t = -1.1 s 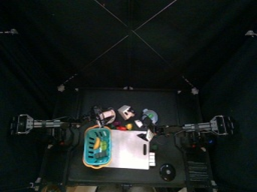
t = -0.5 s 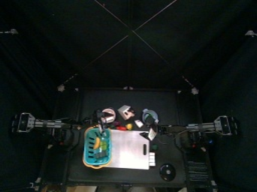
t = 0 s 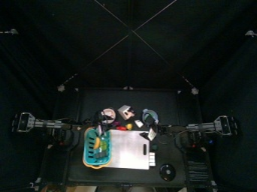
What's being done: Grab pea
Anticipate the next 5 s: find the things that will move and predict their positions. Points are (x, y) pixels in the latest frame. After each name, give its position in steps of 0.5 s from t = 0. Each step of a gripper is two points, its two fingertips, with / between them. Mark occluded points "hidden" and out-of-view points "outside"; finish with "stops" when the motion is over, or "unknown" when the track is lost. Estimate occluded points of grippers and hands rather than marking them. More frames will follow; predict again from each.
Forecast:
left gripper: (114, 126)/(114, 118) (116, 128)/(115, 120) (116, 128)/(115, 121) (115, 127)/(116, 118) (116, 125)/(117, 117) (115, 124)/(117, 116) (111, 122)/(115, 114) (107, 121)/(113, 112) (103, 123)/(111, 112) stops
right gripper: (139, 134)/(140, 133) (140, 134)/(141, 133) (141, 134)/(142, 133) (142, 133)/(143, 132) (144, 131)/(144, 129) (145, 128)/(145, 126) (145, 126)/(145, 122) (146, 123)/(146, 119) (148, 122)/(148, 117) (145, 123)/(146, 116) (145, 122)/(146, 116)

